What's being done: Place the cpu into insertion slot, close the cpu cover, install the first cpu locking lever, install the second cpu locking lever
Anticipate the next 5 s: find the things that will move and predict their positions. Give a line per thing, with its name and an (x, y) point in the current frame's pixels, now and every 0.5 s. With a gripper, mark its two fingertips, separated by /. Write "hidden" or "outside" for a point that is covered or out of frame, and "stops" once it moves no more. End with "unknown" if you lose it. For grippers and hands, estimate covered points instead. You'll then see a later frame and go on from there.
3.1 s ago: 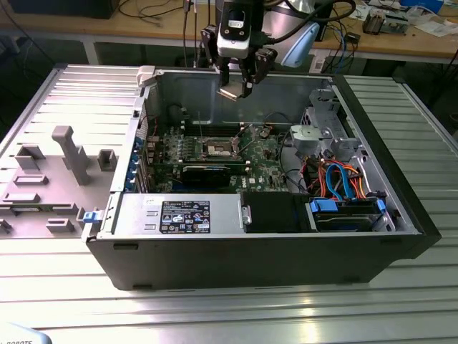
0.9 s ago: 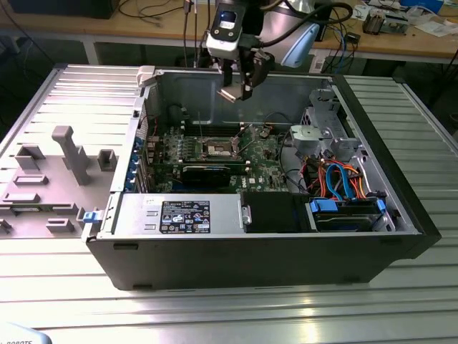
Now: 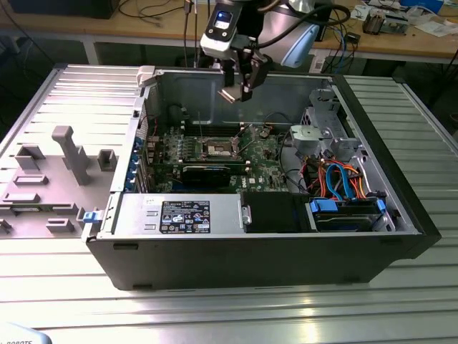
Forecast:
gripper: (244, 99)/(229, 87) (243, 100)/(231, 88) (243, 100)/(230, 88) (241, 100)/(229, 88) (241, 100)/(229, 88) (241, 100)/(229, 88) (241, 100)/(228, 88) (239, 102)/(228, 90) (239, 106)/(228, 93) stops

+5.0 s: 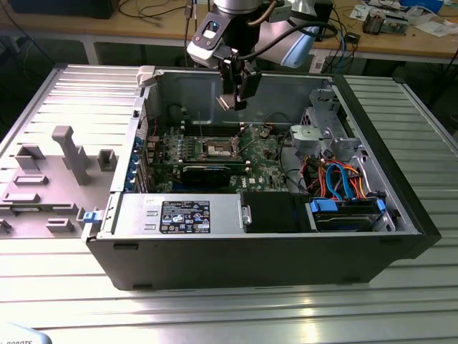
gripper: (238, 108)/(229, 95) (238, 108)/(229, 95) (238, 108)/(229, 95) (238, 110)/(230, 96) (237, 111)/(230, 97) (236, 112)/(231, 98) (236, 113)/(232, 99) (235, 114)/(232, 100) stops

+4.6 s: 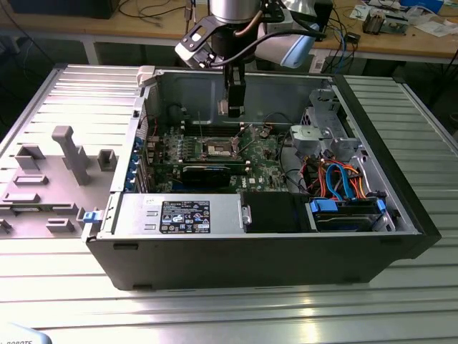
square silver CPU chip: (230, 107) (230, 108) (230, 110) (230, 112) (229, 116) (228, 120) (228, 121) (227, 121) (227, 122) (226, 123) (226, 125)
gripper: (233, 115)/(231, 101) (233, 116)/(231, 102) (233, 117)/(231, 102) (232, 119)/(231, 105) (231, 123)/(230, 109) (230, 127)/(229, 113) (230, 129)/(228, 115) (230, 129)/(228, 115) (229, 129)/(228, 115) stops

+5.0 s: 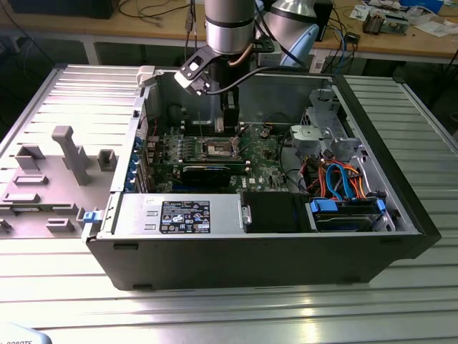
square silver CPU chip: (226, 125) (226, 126) (225, 127) (225, 128) (225, 128) (225, 131) stops
gripper: (229, 132)/(227, 119) (228, 134)/(227, 120) (228, 135)/(227, 121) (228, 135)/(227, 121) (228, 136)/(227, 122) (228, 136)/(227, 122) (227, 141)/(226, 128) stops

